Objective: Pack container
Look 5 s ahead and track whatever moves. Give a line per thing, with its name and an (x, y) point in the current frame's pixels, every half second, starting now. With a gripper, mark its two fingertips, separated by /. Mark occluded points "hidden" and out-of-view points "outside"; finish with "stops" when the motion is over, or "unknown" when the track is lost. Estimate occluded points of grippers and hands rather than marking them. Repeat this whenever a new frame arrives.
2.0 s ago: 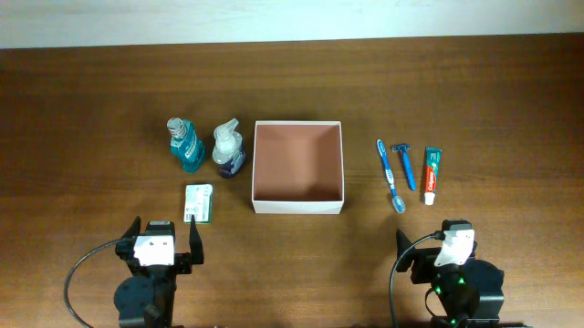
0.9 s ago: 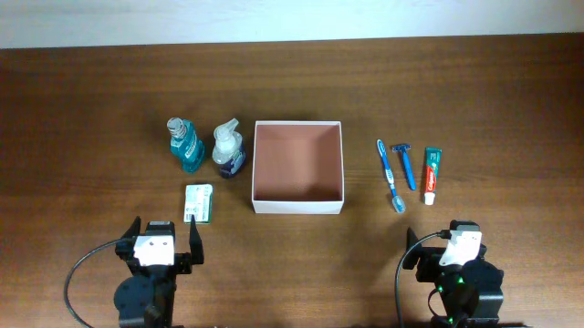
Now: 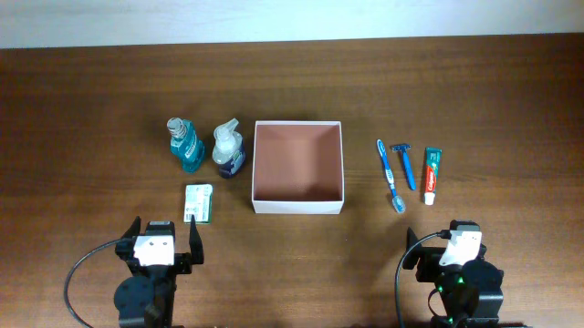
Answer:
robot's left gripper: (138, 220)/(189, 218) (138, 220)/(189, 218) (138, 220)/(189, 218) (138, 220)/(189, 218) (138, 220)/(189, 218) (138, 220)/(189, 218) (138, 220)/(189, 218) (138, 220)/(189, 218) (138, 220)/(189, 218) (150, 218)/(198, 218) (117, 146)/(172, 140)

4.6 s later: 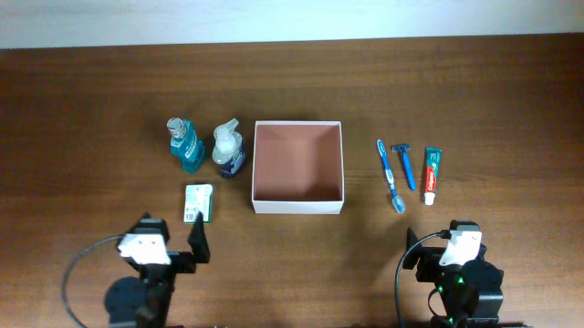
teal mouthwash bottle: (186, 146) (186, 146) (186, 146) (182, 138) (177, 112) (248, 122) (326, 150) (327, 145) stops
robot's left gripper: (149, 217)/(198, 216) (115, 111)/(170, 106) (152, 125)/(190, 127) (174, 136)/(187, 136) (161, 101)/(177, 103) (264, 108)/(282, 113) (321, 139)/(336, 145) (301, 121)/(340, 136) (185, 113)/(231, 116) (211, 151)/(237, 153) (212, 151)/(231, 153)

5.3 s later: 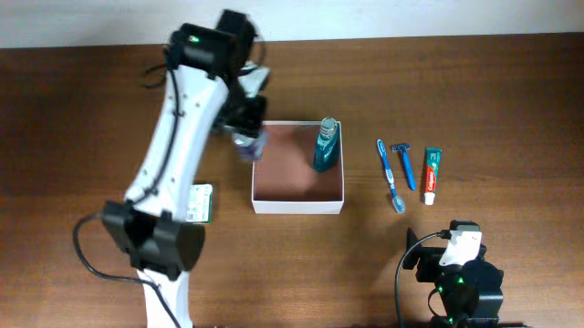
clear soap pump bottle: (248, 136) (289, 140) (294, 146) (290, 150) (286, 153) (286, 153) (286, 153) (286, 153) (286, 153) hidden hidden
small green and white box: (198, 203) hidden hidden hidden (198, 203) (198, 203) (198, 203) (200, 203) (207, 168) hidden (303, 184)
robot's left gripper: (228, 133)/(248, 137) (280, 126)/(301, 135) (289, 134)/(307, 141) (257, 130)/(290, 141) (158, 123)/(207, 125) (182, 198)/(222, 198) (182, 203)/(216, 201) (188, 205)/(213, 204) (187, 184)/(208, 185) (281, 157)/(292, 179) (302, 170)/(308, 190)

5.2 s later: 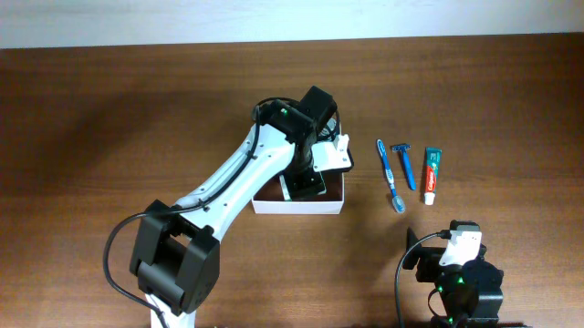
small green and white box: (303, 184) (318, 187) (318, 187) (318, 187) (318, 187) (318, 187) (318, 187) (318, 187) (318, 187) hidden hidden
blue and white toothbrush: (391, 176) (391, 176) (391, 176) (391, 176) (390, 176) (390, 176) (389, 177) (391, 169) (382, 158) (344, 176) (306, 193)
robot's left gripper: (302, 170)/(309, 194) (281, 142)/(308, 182) (109, 144)/(165, 137) (102, 141)/(158, 131) stops
robot's right gripper: (409, 231)/(453, 232) (409, 231)/(453, 232) (403, 232)/(446, 231) (401, 214)/(440, 214) (392, 171)/(431, 184) (384, 162)/(411, 164) (380, 174)/(396, 174) (388, 189)/(388, 189) (364, 161)/(365, 161) (300, 202)/(300, 202) (308, 196)/(307, 170)

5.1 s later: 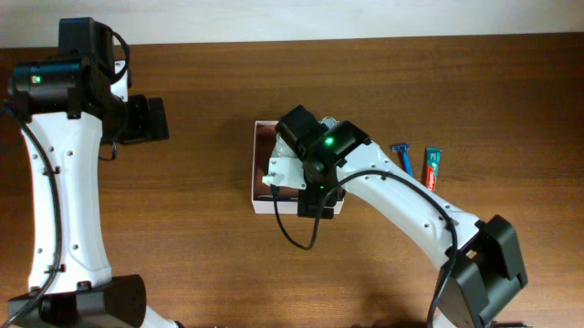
blue razor: (405, 166) (405, 166) (405, 166) (405, 168) (406, 174) (358, 150) (295, 174) (285, 181) stops
Colgate toothpaste tube: (432, 175) (432, 175) (432, 175) (432, 175) (432, 175) (432, 175) (432, 175) (432, 175) (432, 175) (429, 172) (416, 156)
robot's right gripper: (311, 212)/(312, 168) (356, 164)/(398, 149) (396, 153)/(428, 156) (395, 165)/(411, 166) (404, 175)/(405, 175) (371, 159)/(372, 159) (295, 187)/(295, 187) (299, 192)/(300, 177) (389, 122)/(419, 120) (420, 168)/(446, 176) (426, 182)/(429, 183)

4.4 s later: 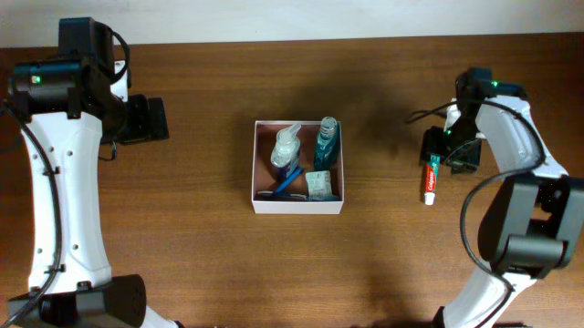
Colgate toothpaste tube: (432, 175) (418, 159) (405, 143) (307, 177) (305, 183) (304, 180) (306, 179) (306, 184) stops
robot's right gripper: (421, 162)/(448, 170) (423, 181)/(431, 183) (420, 158)/(420, 158) (315, 187)/(315, 187) (307, 196)/(308, 179) (309, 186)/(331, 142) (315, 159)/(362, 129) (439, 105)/(507, 100) (462, 191)/(525, 196) (413, 225)/(459, 226) (403, 233)/(447, 233)

